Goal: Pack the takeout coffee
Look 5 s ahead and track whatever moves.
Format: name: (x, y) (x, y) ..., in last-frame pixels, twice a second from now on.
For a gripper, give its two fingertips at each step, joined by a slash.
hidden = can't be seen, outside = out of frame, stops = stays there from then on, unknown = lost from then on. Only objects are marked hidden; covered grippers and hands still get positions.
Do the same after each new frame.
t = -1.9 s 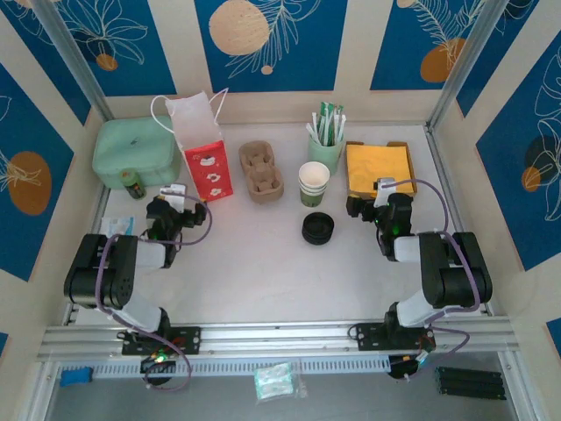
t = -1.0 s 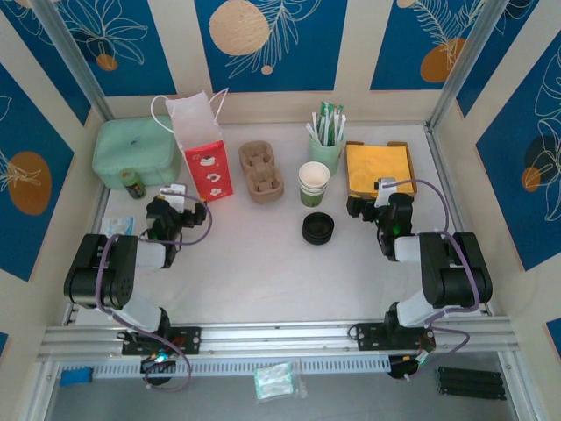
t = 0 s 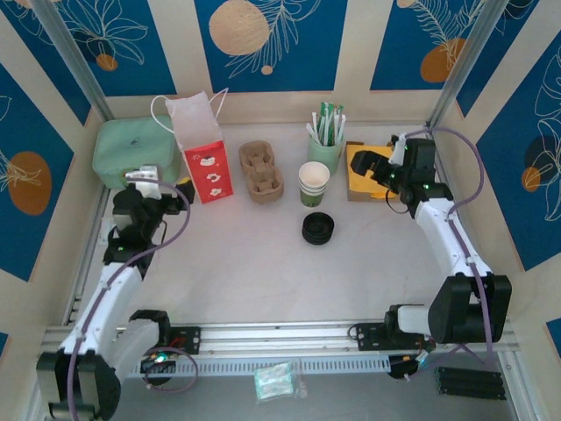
green paper cup: (313, 181) (313, 181) (313, 181) (313, 181) (311, 180) (309, 176) (309, 164) (302, 157) (272, 242) (267, 261) (268, 261)
robot's left gripper: (152, 179)/(185, 179) (201, 168)/(231, 177) (239, 182)/(268, 191) (240, 182)/(269, 191) (240, 182)/(269, 191) (240, 182)/(269, 191) (240, 182)/(269, 191) (230, 187)/(260, 193) (205, 204)/(236, 209) (202, 218)/(233, 222) (203, 220)/(234, 224)
robot's right gripper: (357, 161)/(382, 170) (328, 149)/(350, 154) (322, 172)/(337, 173) (323, 170)/(333, 171) (322, 174)/(330, 174) (325, 169)/(325, 169) (327, 156)/(327, 156) (322, 151)/(322, 151) (290, 229)/(290, 228) (283, 248)/(283, 248) (281, 251)/(289, 248)

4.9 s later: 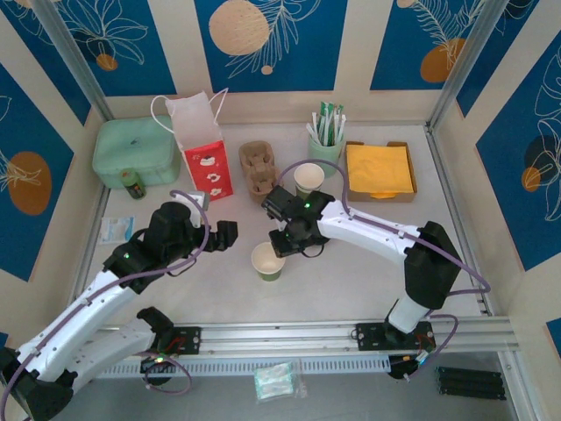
black plastic lid: (318, 225) (318, 225) (318, 225) (318, 225) (319, 225) (320, 222) (321, 220) (317, 207) (291, 177) (273, 161) (266, 159)
robot's left gripper: (203, 220)/(234, 224) (204, 215)/(235, 218) (225, 217)/(253, 218) (229, 217)/(257, 218) (229, 217)/(257, 219) (229, 217)/(257, 218) (229, 217)/(257, 218) (230, 211)/(257, 210) (234, 186)/(254, 178) (238, 159)/(245, 146) (247, 160)/(249, 145)
robot's right gripper: (283, 251)/(287, 250) (299, 230)/(314, 227) (308, 225)/(322, 221) (305, 228)/(318, 223) (305, 230)/(317, 225) (308, 231)/(315, 227) (310, 226)/(312, 225) (307, 209)/(309, 208) (283, 174)/(284, 175) (272, 156)/(272, 157) (264, 153)/(264, 154)

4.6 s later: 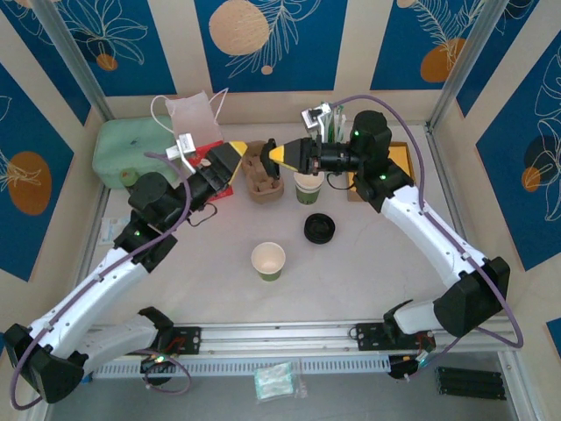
black plastic lid: (270, 159) (265, 159) (259, 159) (256, 159) (255, 159) (255, 163) (253, 182) (254, 215) (262, 243) (268, 253) (271, 257)
robot's left gripper: (239, 157)/(244, 144) (248, 159)/(249, 144) (252, 157)/(249, 142) (254, 157)/(250, 142) (254, 156)/(250, 144) (254, 158)/(251, 146) (244, 176)/(249, 167) (239, 200)/(257, 201) (253, 230)/(274, 238) (258, 240)/(279, 250) (258, 241)/(279, 252)
robot's right gripper: (271, 154)/(271, 155) (262, 153)/(262, 153) (259, 152)/(259, 152) (256, 153)/(256, 154) (256, 154)/(256, 154) (256, 154)/(256, 157) (282, 172)/(288, 177) (287, 236)/(303, 237) (297, 249)/(315, 249) (299, 256)/(317, 256) (298, 255)/(316, 255)

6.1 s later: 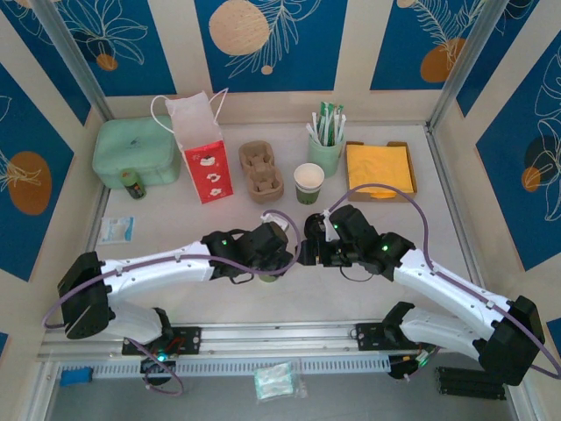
robot's left gripper: (260, 244)/(284, 257) (255, 241)/(285, 257) (234, 225)/(266, 235) (225, 241)/(255, 248) (228, 248)/(258, 254) (230, 253)/(257, 255) (228, 251)/(257, 252) (228, 249)/(257, 252) (219, 244)/(248, 245) (219, 251)/(247, 252) (221, 253)/(248, 253)
robot's right gripper: (298, 254)/(316, 254) (298, 255)/(317, 255) (295, 253)/(312, 252) (284, 261)/(301, 259) (283, 262)/(298, 260) (280, 263)/(296, 261) (280, 262)/(298, 260) (280, 254)/(298, 252) (273, 254)/(293, 251) stops

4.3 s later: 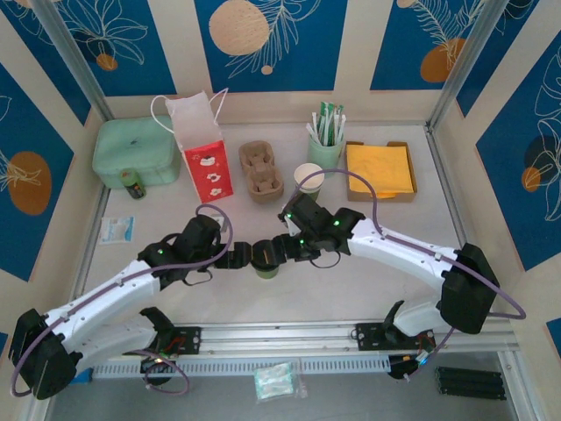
robot's left gripper: (218, 251)/(247, 251) (221, 252)/(249, 252) (219, 254)/(246, 254) (223, 243)/(251, 244) (231, 240)/(260, 243) (231, 240)/(260, 243) (229, 245)/(257, 248) (229, 247)/(256, 248) (229, 247)/(256, 249) (228, 247)/(256, 248) (230, 236)/(258, 237)
robot's right gripper: (272, 257)/(292, 254) (271, 258)/(291, 254) (277, 251)/(295, 247) (277, 247)/(296, 244) (286, 259)/(304, 259) (281, 261)/(298, 260) (283, 255)/(301, 255) (283, 257)/(300, 256) (276, 259)/(293, 258) (273, 259)/(290, 258) (275, 245)/(295, 243)

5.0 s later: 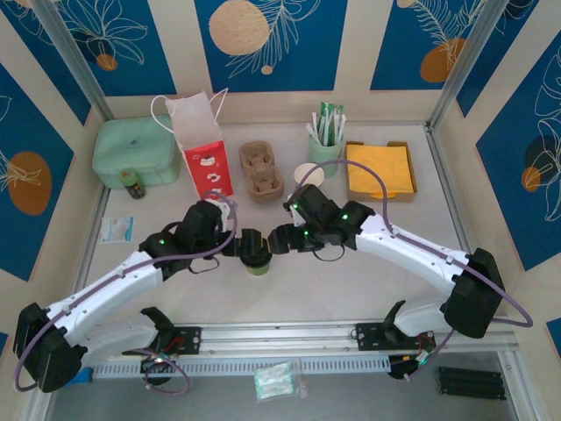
green paper cup: (257, 257) (257, 257) (257, 257) (257, 257) (257, 257) (257, 257) (257, 257) (258, 255) (269, 240) (316, 220) (353, 213)
black plastic lid: (256, 252) (256, 252) (256, 252) (256, 252) (256, 252) (256, 252) (256, 252) (258, 250) (270, 237) (318, 216) (355, 207)
robot's left gripper: (230, 237)/(258, 238) (216, 230)/(244, 230) (200, 228)/(228, 224) (191, 227)/(217, 220) (191, 229)/(216, 222) (191, 230)/(216, 222) (191, 231)/(217, 223) (192, 230)/(217, 223) (198, 223)/(221, 216) (243, 203)/(267, 201) (279, 198)/(304, 198)
robot's right gripper: (275, 245)/(295, 243) (274, 230)/(304, 222) (267, 222)/(294, 216) (246, 249)/(272, 232) (247, 254)/(273, 235) (245, 255)/(270, 236) (248, 258)/(270, 241) (249, 257)/(269, 242) (261, 240)/(282, 227) (308, 213)/(331, 207) (351, 203)/(375, 204)

